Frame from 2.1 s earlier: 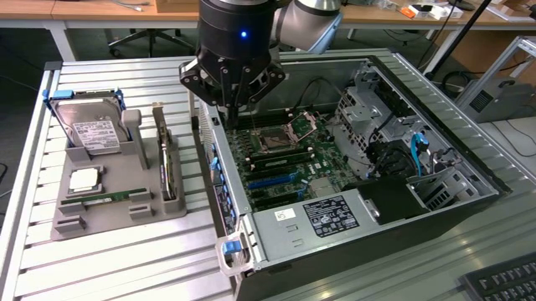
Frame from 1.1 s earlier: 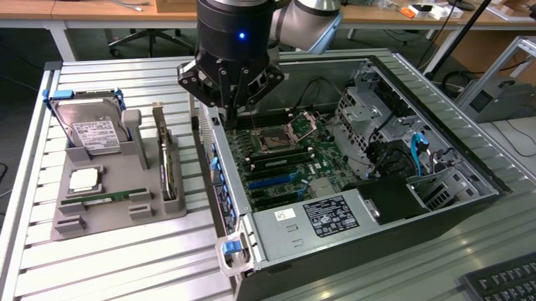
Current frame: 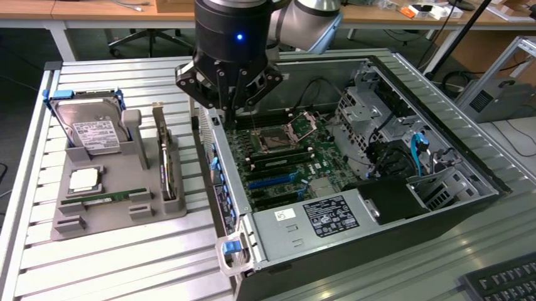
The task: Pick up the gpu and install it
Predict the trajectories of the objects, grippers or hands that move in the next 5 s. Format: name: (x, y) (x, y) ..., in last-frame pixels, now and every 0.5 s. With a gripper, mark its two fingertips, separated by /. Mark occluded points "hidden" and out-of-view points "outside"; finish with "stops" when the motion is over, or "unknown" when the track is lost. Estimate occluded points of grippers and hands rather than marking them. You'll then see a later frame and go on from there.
gripper: (228, 122)/(228, 122) (228, 123)/(227, 123) (227, 123)/(227, 123) (226, 124)/(226, 124) (225, 124)/(224, 125) (224, 125)/(223, 125) (222, 126)/(222, 126) (220, 127)/(220, 127) (218, 127)/(218, 127) (216, 128)/(216, 128) (214, 129)/(214, 129)

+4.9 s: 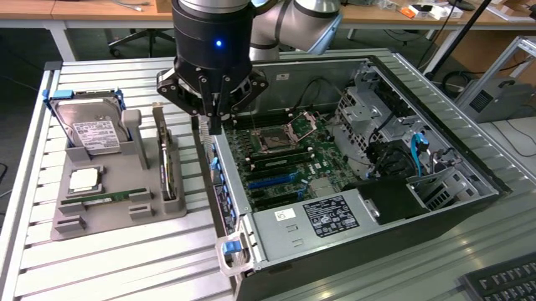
gripper: (215, 129)/(214, 129) (213, 129)/(213, 129) (211, 130)/(211, 130) (210, 130)/(210, 130) (208, 131)/(207, 131) (206, 132)/(206, 132) (204, 133)/(204, 133) (202, 133)/(202, 133) stops

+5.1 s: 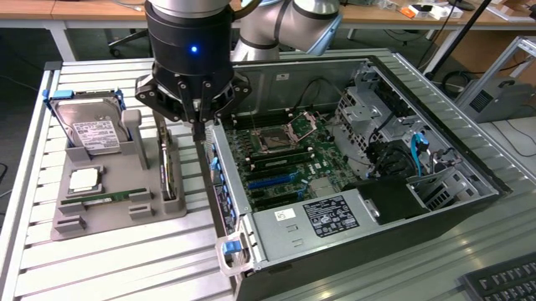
gripper: (199, 135)/(199, 135) (198, 135)/(197, 135) (196, 136)/(196, 136) (195, 136)/(194, 137) (193, 137)/(192, 137) (191, 138)/(191, 138) (190, 138)/(190, 138) (189, 139)/(188, 139) (186, 140)/(186, 140) stops

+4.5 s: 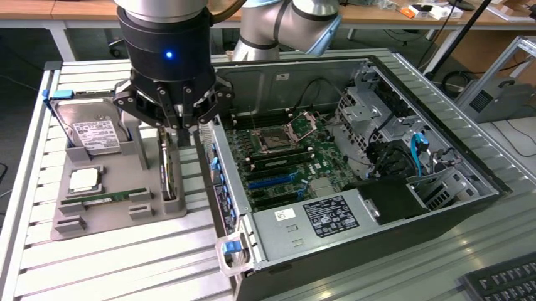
gripper: (184, 140)/(184, 140) (182, 141)/(182, 141) (180, 142)/(180, 142) (178, 142)/(178, 142) (177, 143)/(176, 143) (175, 143)/(175, 143) (173, 144)/(172, 144) (170, 145)/(169, 145) stops

